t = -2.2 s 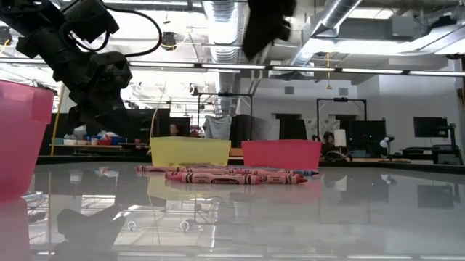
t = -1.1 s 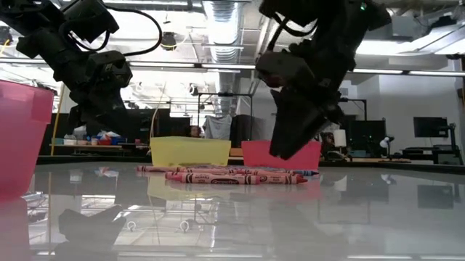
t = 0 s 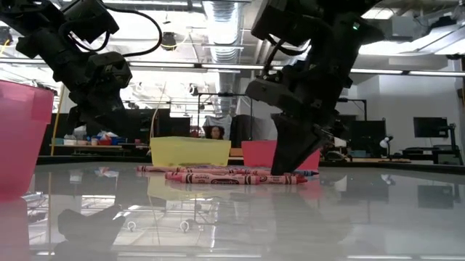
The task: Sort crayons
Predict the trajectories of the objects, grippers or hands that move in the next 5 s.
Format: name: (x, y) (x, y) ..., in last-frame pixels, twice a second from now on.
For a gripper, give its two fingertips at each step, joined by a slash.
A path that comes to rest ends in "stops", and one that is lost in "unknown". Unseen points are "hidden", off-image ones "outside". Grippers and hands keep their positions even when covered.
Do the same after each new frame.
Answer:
light pink crayon: (270, 175) (201, 103) (128, 51) (48, 26) hidden hidden hidden hidden hidden hidden hidden
robot's left gripper: (124, 134)/(129, 126) (125, 133)/(130, 126) (123, 132)/(127, 125) (121, 132)/(123, 124) (117, 133)/(119, 125) (113, 136)/(114, 128) (114, 136)/(116, 128) (115, 136)/(117, 127) (119, 135)/(121, 128) (120, 136)/(124, 128) (120, 136)/(125, 128)
robot's right gripper: (277, 179)/(277, 179) (208, 103)/(208, 103) (150, 25)/(150, 25) outside outside outside (26, 2)/(47, 24) (198, 79)/(202, 85) (171, 137)/(175, 138) (172, 169)/(175, 168) (183, 179)/(184, 178)

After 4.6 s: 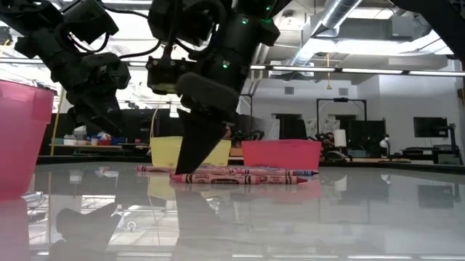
pinkish red crayon: (204, 175) (204, 175) (204, 175) (204, 146) (217, 104) (250, 72) (277, 70) (282, 84) (282, 103) (278, 126) hidden
robot's left gripper: (120, 136)/(125, 128) (120, 136)/(125, 128) (120, 136)/(126, 128) (122, 135)/(127, 128) (125, 133)/(130, 125) (128, 131)/(133, 123) stops
robot's right gripper: (176, 173)/(179, 172) (183, 179)/(184, 179) (186, 174)/(186, 174) (178, 134)/(178, 134) (191, 93)/(191, 93) (229, 61)/(229, 61) (261, 62)/(261, 62) (272, 83)/(272, 83) (267, 93)/(267, 93) (269, 125)/(270, 126) (266, 117)/(271, 119)

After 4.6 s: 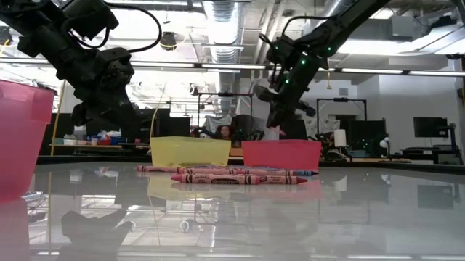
pinkish red crayon: (211, 173) (211, 173) (211, 173) (211, 173) (211, 173) (210, 174) (209, 172) (211, 153) (229, 102) (261, 65) (277, 66)
bright pink crayon: (217, 179) (217, 179) (217, 179) (217, 179) (217, 179) (215, 180) (208, 185) (194, 194) (183, 201) stops
robot's right gripper: (268, 127)/(270, 127) (260, 106)/(264, 109) (230, 73)/(232, 78) (203, 105)/(204, 110) (207, 154)/(208, 156) (208, 158)/(210, 159) (219, 182)/(221, 181) (219, 170)/(219, 170) (227, 91)/(227, 91) (269, 54)/(269, 54) (280, 64)/(280, 64)

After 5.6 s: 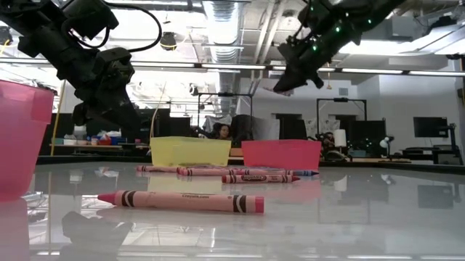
pinkish red crayon: (278, 91) (286, 116) (290, 119) hidden hidden hidden hidden hidden hidden hidden hidden
robot's right gripper: (277, 91)/(277, 91) (288, 115)/(288, 115) (292, 118)/(292, 118) (290, 117)/(294, 119) (259, 82)/(260, 88) (254, 39)/(255, 49) outside/(266, 14) (223, 7)/(225, 24) (185, 76)/(190, 92) (168, 119)/(175, 132) (198, 177)/(206, 178)

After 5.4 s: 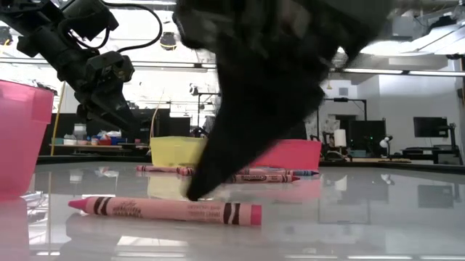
bright pink crayon: (167, 210) (169, 210) (172, 205) (186, 197) (183, 182) (190, 146) (204, 113) (231, 110) (259, 108) (281, 110) (284, 125)
robot's right gripper: (181, 170)/(192, 173) (164, 178)/(177, 177) (217, 206)/(222, 197) (232, 207)/(235, 204) (200, 176)/(200, 176) (198, 156)/(198, 156) (222, 96)/(222, 96) (267, 65)/(267, 66) (299, 83)/(299, 83) (288, 112)/(288, 112) (291, 128)/(292, 128)

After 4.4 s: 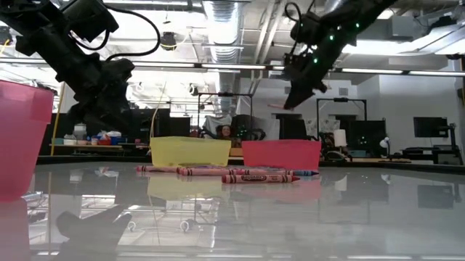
bright pink crayon: (280, 107) (284, 123) (283, 134) (283, 141) hidden hidden hidden hidden hidden hidden hidden
robot's right gripper: (288, 108)/(289, 108) (291, 125)/(291, 125) (286, 140)/(287, 140) (287, 141)/(289, 142) (268, 111)/(272, 113) (236, 78)/(237, 80) (237, 144)/(239, 143) (240, 152)/(241, 151) (240, 152)/(241, 151) (241, 168)/(243, 167) (246, 174)/(248, 173)

